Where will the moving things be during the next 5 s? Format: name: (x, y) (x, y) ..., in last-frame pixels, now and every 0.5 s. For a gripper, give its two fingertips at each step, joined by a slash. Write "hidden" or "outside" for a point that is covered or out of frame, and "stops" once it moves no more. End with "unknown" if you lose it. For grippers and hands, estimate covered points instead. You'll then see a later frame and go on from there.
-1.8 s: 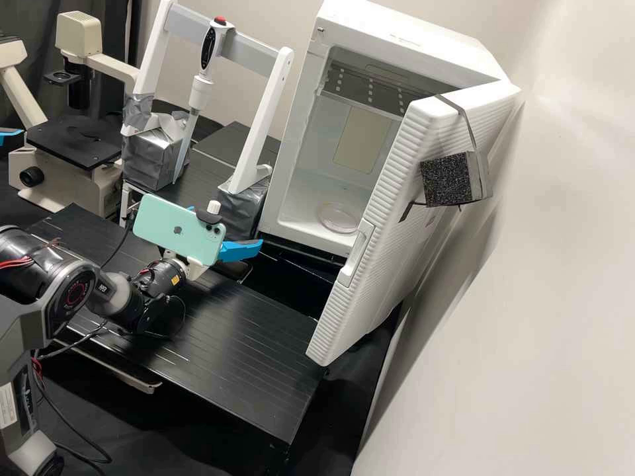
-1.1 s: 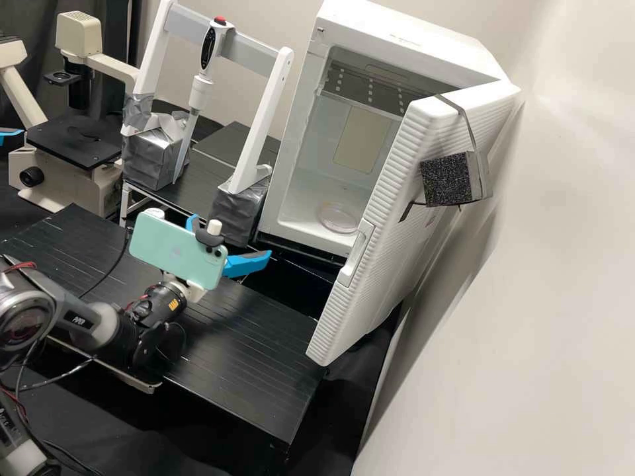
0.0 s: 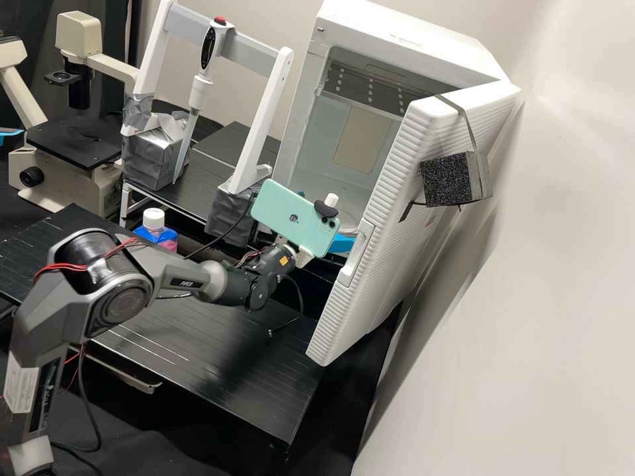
clear petri dish: (339, 217) (339, 217) (339, 217) (339, 217) (338, 216) (337, 216) (336, 215) (328, 221) (320, 227) (290, 227) (225, 217)
robot's right gripper: (371, 239)/(308, 195) (371, 238)/(311, 199) (370, 236)/(309, 199) (359, 226)/(324, 206) (357, 227)/(322, 207) (355, 231)/(321, 210) (352, 230)/(317, 209) (357, 234)/(322, 211) (355, 243)/(319, 218) (329, 249)/(291, 222) (281, 250)/(237, 226)

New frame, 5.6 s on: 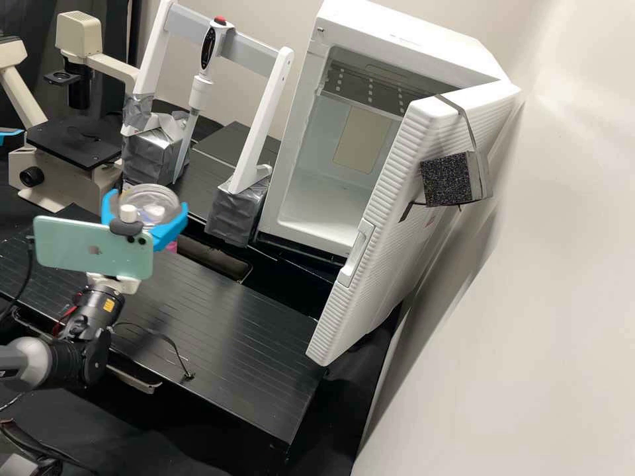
clear petri dish: (148, 205) (96, 157) hidden hidden hidden hidden hidden hidden hidden hidden hidden
robot's right gripper: (181, 207)/(126, 196) (129, 152)/(72, 150) (102, 126)/(48, 132) (82, 123)/(31, 129) (101, 118)/(51, 119) (106, 118)/(57, 116) (113, 130)/(66, 124) (95, 119)/(48, 115) (100, 127)/(54, 123) stops

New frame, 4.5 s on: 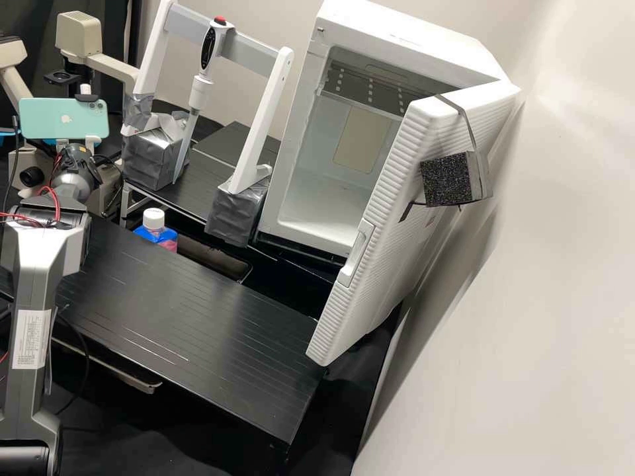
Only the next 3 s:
robot's right gripper: (99, 125)/(54, 121) (103, 126)/(58, 122) (120, 127)/(43, 123) (118, 132)/(41, 127) (114, 130)/(32, 131) (118, 134)/(28, 131) (124, 161)/(26, 160)

